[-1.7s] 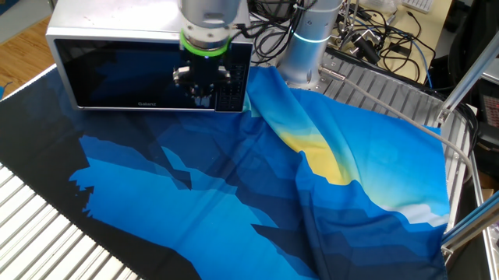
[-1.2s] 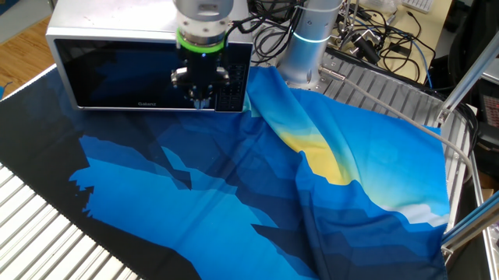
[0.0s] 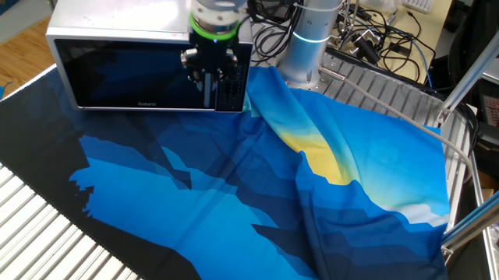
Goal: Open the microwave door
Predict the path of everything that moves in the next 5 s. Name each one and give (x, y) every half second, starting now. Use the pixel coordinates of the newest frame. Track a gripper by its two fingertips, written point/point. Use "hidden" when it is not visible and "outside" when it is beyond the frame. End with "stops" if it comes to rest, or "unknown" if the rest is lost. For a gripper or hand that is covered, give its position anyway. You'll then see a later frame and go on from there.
robot gripper: (200, 90)/(214, 90) (200, 81)/(214, 81) (201, 77)/(214, 77) (201, 75)/(214, 76) (201, 73)/(214, 74) (201, 74)/(213, 75) (202, 76)/(212, 77) (203, 78)/(211, 78) (202, 81)/(209, 82) stops

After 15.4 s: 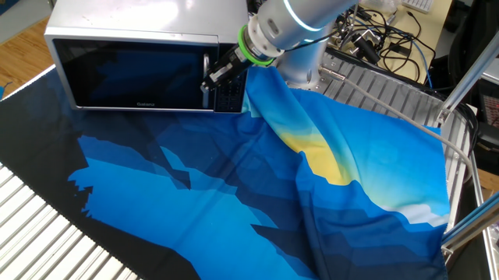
robot gripper: (201, 93)/(204, 89) (203, 92)/(207, 90) (201, 93)/(206, 93) (199, 106)/(204, 106) (194, 124)/(199, 124) (193, 128)/(198, 128) (193, 134)/(198, 133) (191, 148)/(197, 146) (192, 152)/(196, 150) (193, 154)/(196, 151) (196, 155)/(196, 151)

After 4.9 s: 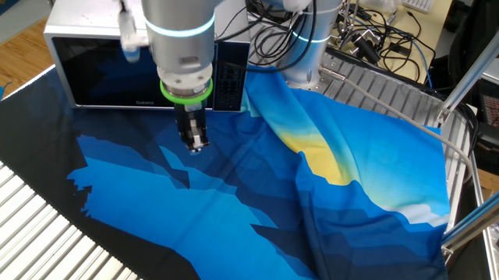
robot gripper: (194, 155)/(196, 151) (205, 153)/(200, 151) (210, 151)/(203, 148) (213, 145)/(206, 143) (213, 134)/(204, 131) (210, 121)/(198, 119) (212, 114)/(196, 110) (214, 107)/(194, 102) (213, 99)/(194, 94) (213, 94)/(194, 89) (213, 94)/(195, 89)

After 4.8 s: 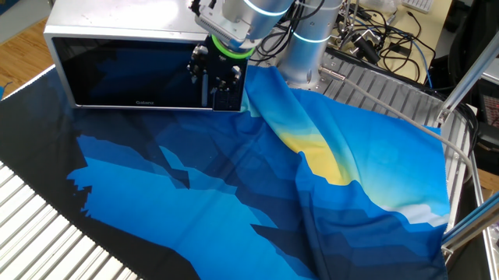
robot gripper: (214, 94)/(194, 89) (213, 94)/(195, 89) (212, 94)/(196, 89) (212, 93)/(197, 89) (211, 93)/(199, 89) (211, 93)/(200, 90) (210, 92)/(201, 90) (209, 92)/(202, 90) (209, 93)/(203, 91) (212, 98)/(206, 96) (215, 103)/(209, 100)

